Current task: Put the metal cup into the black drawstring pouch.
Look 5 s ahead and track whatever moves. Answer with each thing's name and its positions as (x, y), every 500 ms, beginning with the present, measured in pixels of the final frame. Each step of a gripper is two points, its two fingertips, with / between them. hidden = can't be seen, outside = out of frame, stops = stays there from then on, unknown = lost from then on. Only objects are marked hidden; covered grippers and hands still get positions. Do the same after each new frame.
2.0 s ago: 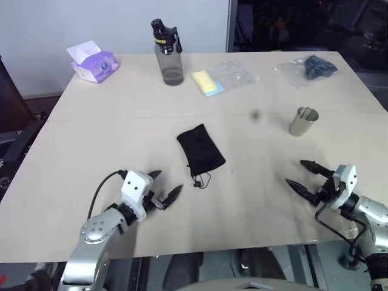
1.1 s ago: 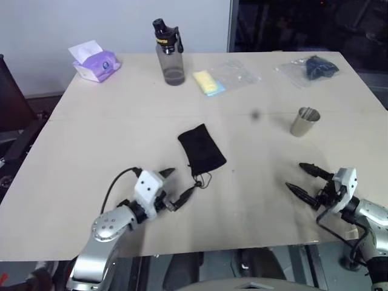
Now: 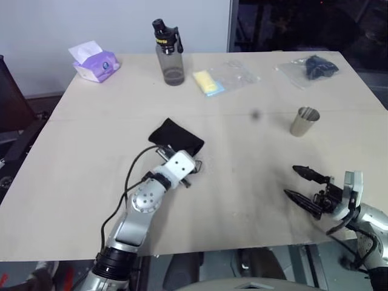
black drawstring pouch: (177, 139) (182, 135) (192, 127) (194, 125) (195, 127) (204, 122) (207, 124) (210, 126) (213, 129) (218, 126) (216, 129)
metal cup: (304, 121) (304, 121) (304, 122) (305, 122) (307, 122) (237, 110) (235, 107) (238, 111) (241, 116) (234, 133) (229, 133)
left gripper: (184, 145)/(195, 150) (189, 137)/(193, 140) (192, 123)/(195, 125) (195, 119)/(198, 122) (196, 122)/(199, 124) (210, 112)/(214, 115) (213, 114)/(217, 117) (217, 115)/(220, 118) (220, 117)/(224, 120) (225, 122)/(229, 125) (234, 126)/(238, 129)
right gripper: (293, 167)/(284, 190) (296, 148)/(284, 170) (303, 121)/(288, 141) (304, 116)/(295, 131) (301, 122)/(297, 127) (231, 115)/(227, 122) (231, 114)/(226, 121) (234, 117)/(228, 125) (236, 119)/(230, 128) (230, 138)/(226, 145) (225, 142)/(221, 148)

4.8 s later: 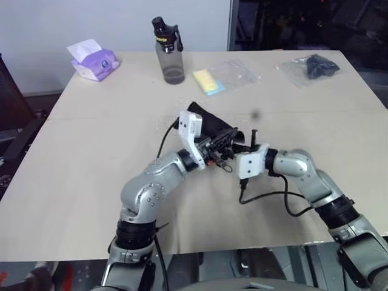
black drawstring pouch: (213, 126) (220, 133) (214, 134) (211, 125) (214, 121) (214, 122) (214, 123) (233, 114) (234, 114) (244, 114) (225, 110)
metal cup: (227, 133) (232, 134) (222, 135) (215, 127) (215, 122) (216, 123) (217, 122) hidden hidden hidden hidden
left gripper: (233, 127)/(237, 130) (235, 124)/(239, 127) (222, 121)/(225, 124) (209, 108)/(213, 110) (208, 100)/(211, 102) (208, 100)/(212, 103) (202, 95)/(207, 95) (198, 101)/(210, 104) (193, 73)/(211, 92) (210, 55)/(229, 73) (224, 53)/(234, 63)
right gripper: (224, 142)/(221, 149) (226, 141)/(221, 147) (235, 135)/(228, 149) (233, 147)/(224, 164) (222, 147)/(211, 161) (209, 144)/(201, 155) (218, 133)/(214, 140) (236, 75)/(234, 79) (236, 31)/(233, 35) (224, 33)/(222, 39) (220, 33)/(217, 40)

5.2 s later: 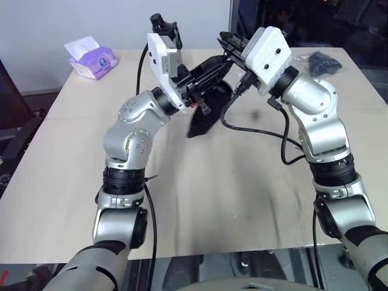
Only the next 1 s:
black drawstring pouch: (210, 108) (197, 116) (217, 114)
left gripper: (228, 56)/(233, 61) (216, 92)/(221, 96) (211, 98)/(223, 114)
right gripper: (220, 33)/(218, 39) (229, 0)/(230, 9) (228, 0)/(227, 6)

